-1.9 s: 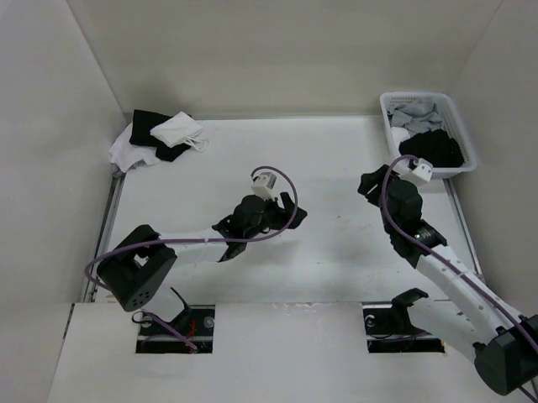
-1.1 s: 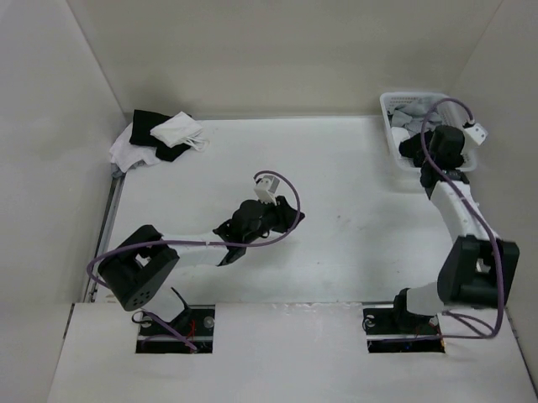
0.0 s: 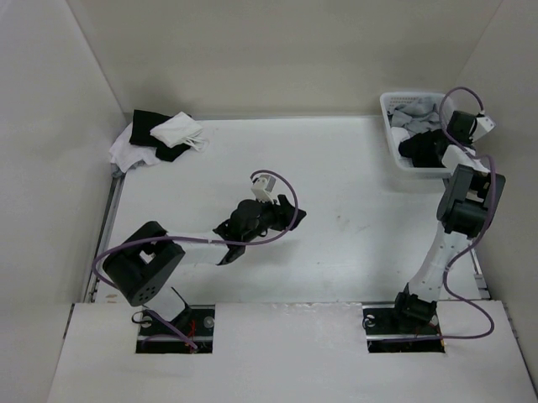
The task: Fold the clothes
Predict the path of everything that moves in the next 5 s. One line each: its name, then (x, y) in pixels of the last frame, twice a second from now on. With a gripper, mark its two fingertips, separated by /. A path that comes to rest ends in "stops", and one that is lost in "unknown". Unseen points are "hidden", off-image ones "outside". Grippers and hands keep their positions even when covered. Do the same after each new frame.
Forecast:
black tank top: (428, 149) (375, 125) (317, 221) (311, 234) (311, 234) (304, 231) (299, 228) (298, 228) (298, 225) (278, 178) (292, 218)
robot's left gripper: (292, 209)/(305, 212) (283, 207)/(296, 208) (225, 185)/(236, 179) (262, 222)/(276, 221) (272, 233)/(282, 234) (284, 248)/(290, 249) (261, 227)/(263, 227) (233, 229)/(245, 226) (244, 234)/(251, 232) (240, 179)/(242, 178) (132, 160)/(134, 159)
robot's right gripper: (447, 145)/(447, 145) (416, 80)/(416, 80) (324, 164)/(337, 168) (342, 220)/(349, 223) (328, 251)/(343, 257) (334, 251)/(343, 256) (340, 225)/(340, 225) (354, 209)/(354, 209) (349, 204)/(349, 204) (352, 155)/(352, 155) (418, 149)/(418, 149)

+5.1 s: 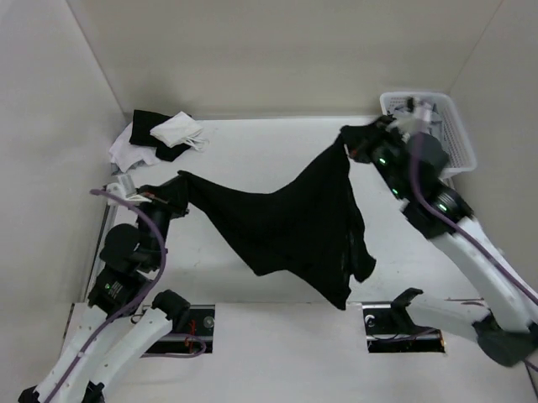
black tank top: (294, 223) (253, 144) (285, 208) (289, 197) (278, 196) (267, 225) (266, 198) (278, 210) (275, 219) (273, 213) (272, 211)
robot's left gripper: (182, 174)/(185, 173) (197, 167)/(200, 166) (192, 199)/(194, 198) (208, 231)/(211, 229) (203, 196)/(205, 195) (198, 209)/(200, 207) (196, 212)/(198, 210) (192, 203)/(194, 202) (195, 211)/(197, 209) (198, 218)/(200, 216) (199, 218)/(201, 217)
robot's right gripper: (343, 126)/(343, 126) (311, 84)/(311, 84) (334, 127)/(334, 127) (321, 157)/(321, 157) (322, 147)/(322, 147) (331, 191)/(331, 191) (320, 141)/(320, 141) (333, 157)/(333, 157) (324, 176)/(324, 176) (320, 178)/(322, 178) (310, 234)/(316, 235)

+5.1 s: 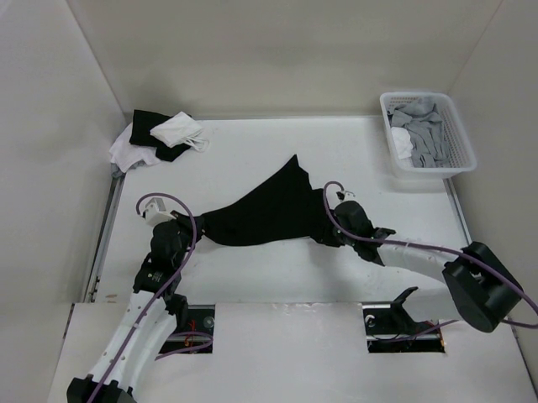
robot's left gripper: (199, 218)/(201, 217) (199, 219)/(201, 217) (199, 219)/(201, 217) (188, 235)/(197, 226) (179, 240)/(186, 231) (179, 239)/(186, 232) (179, 240)/(186, 232) (179, 240)/(185, 232) (181, 236)/(186, 230) (191, 243)/(197, 237) (193, 242)/(199, 236)
robot's right gripper: (311, 235)/(317, 236) (306, 233)/(311, 234) (309, 229)/(309, 229) (332, 249)/(332, 249) (314, 234)/(319, 236) (305, 228)/(310, 229) (305, 223)/(310, 224) (305, 227)/(309, 228) (310, 220)/(310, 220) (342, 203)/(342, 203) (316, 234)/(321, 236)

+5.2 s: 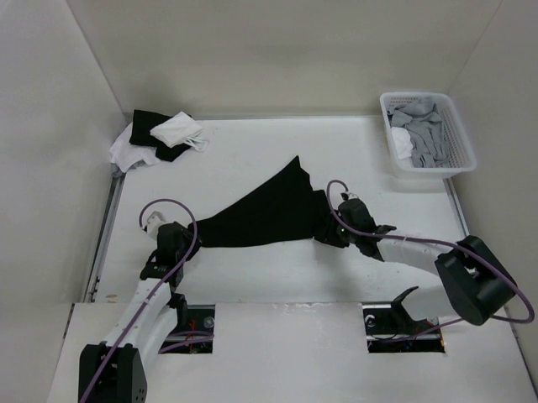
black tank top: (272, 212) (272, 212) (292, 219) (323, 230) (332, 248) (327, 228) (303, 223) (282, 220) (282, 220) (282, 220) (285, 226)
robot's left gripper: (193, 241)/(199, 235) (192, 240)/(198, 233) (191, 239)/(197, 233) (199, 237)/(208, 229) (260, 248)/(273, 245) (261, 204)/(263, 204) (220, 178)/(221, 176) (224, 228)/(226, 226) (227, 217)/(228, 215) (230, 218)/(232, 217) (224, 219)/(226, 217)
robot's right gripper: (315, 237)/(321, 238) (308, 234)/(312, 235) (308, 226)/(308, 226) (347, 197)/(347, 197) (335, 220)/(335, 220) (321, 181)/(321, 181) (321, 180)/(322, 180) (323, 239)/(331, 243) (299, 255)/(309, 256) (294, 255)/(302, 255) (318, 249)/(318, 249)

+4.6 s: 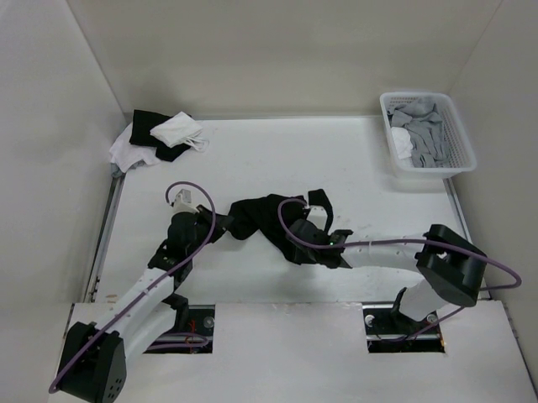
black tank top: (282, 220) (285, 227) (288, 235) (291, 238) (292, 236) (294, 234) (294, 233) (298, 229) (300, 219) (287, 193) (273, 159)
robot's left gripper: (230, 218)/(232, 217) (223, 220)/(225, 218) (209, 241)/(215, 236) (212, 252)/(220, 248) (213, 268)/(218, 266) (228, 272)/(234, 269) (225, 276)/(232, 272) (228, 273)/(231, 271) (211, 173)/(213, 172) (172, 122)/(174, 120) (178, 92)/(180, 90)
robot's right gripper: (294, 255)/(301, 255) (321, 247)/(321, 247) (338, 266)/(338, 266) (340, 238)/(340, 238) (345, 219)/(345, 219) (341, 217)/(341, 217) (339, 218)/(339, 218) (338, 219)/(338, 219) (344, 188)/(344, 188) (380, 147)/(380, 147) (341, 79)/(341, 79)

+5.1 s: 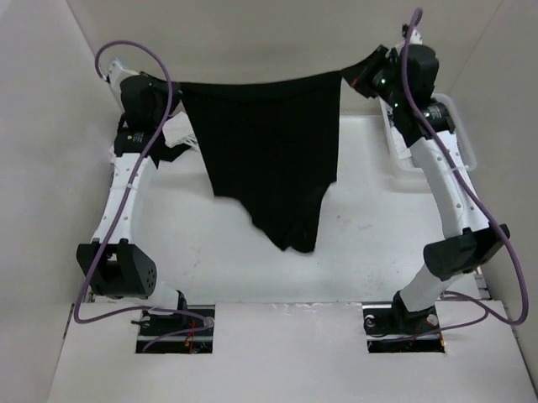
black tank top: (269, 151) (265, 78) (265, 180) (265, 217) (271, 196) (274, 176) (274, 170) (274, 170) (274, 170) (274, 171) (271, 182)
robot's left gripper: (176, 84)/(178, 82) (153, 48)/(155, 46) (190, 203)/(192, 201) (187, 232)/(188, 230) (208, 174)/(209, 173) (216, 120)/(218, 118) (216, 142)/(222, 136) (207, 199)/(214, 190) (211, 192)/(213, 188) (210, 194)/(211, 191) (205, 192)/(206, 190)
robot's right gripper: (342, 70)/(342, 70) (359, 43)/(359, 43) (329, 212)/(329, 212) (320, 280)/(320, 280) (340, 194)/(340, 194) (337, 134)/(337, 134) (334, 151)/(335, 151) (329, 203)/(336, 207) (326, 204)/(333, 210) (327, 205)/(332, 210) (332, 205)/(332, 205)

